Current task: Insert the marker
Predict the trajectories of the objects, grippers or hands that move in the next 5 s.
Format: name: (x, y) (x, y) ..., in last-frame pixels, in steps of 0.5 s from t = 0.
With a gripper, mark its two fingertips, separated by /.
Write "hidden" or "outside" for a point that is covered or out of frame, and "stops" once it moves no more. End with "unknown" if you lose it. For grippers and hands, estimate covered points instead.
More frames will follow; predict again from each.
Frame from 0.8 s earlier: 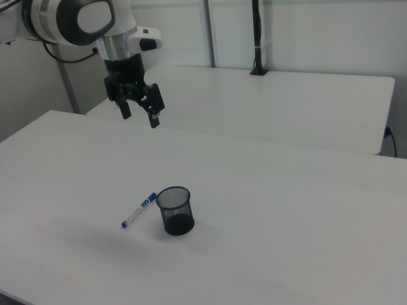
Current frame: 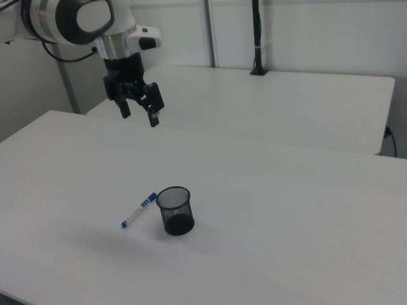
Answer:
blue and white marker: (139, 210) (139, 210) (139, 210) (139, 210) (139, 210) (139, 210) (138, 198) (135, 173) (146, 165) (162, 165) (172, 171)
gripper: (155, 125)/(129, 117) (155, 125)/(129, 117) (153, 138)/(122, 137) (147, 161)/(122, 158) (155, 185)/(138, 180) (158, 195)/(143, 189) (154, 197)/(149, 195) (155, 176)/(151, 175) (165, 129)/(160, 127) (178, 138)/(173, 136) (192, 152)/(187, 150)

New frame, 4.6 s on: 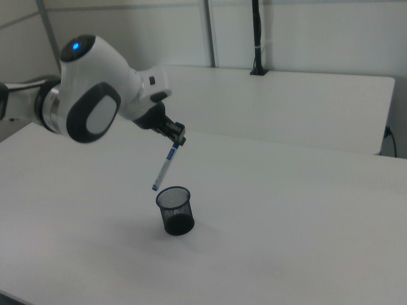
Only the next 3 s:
blue and white marker: (166, 165) (174, 173) (182, 180) (183, 193) (179, 205) stops
gripper: (183, 141)/(178, 140) (194, 153)/(189, 151) (195, 159)/(190, 157) (200, 159)/(182, 153) (198, 152)/(175, 144) (173, 123)/(147, 113) (154, 126)/(129, 115)

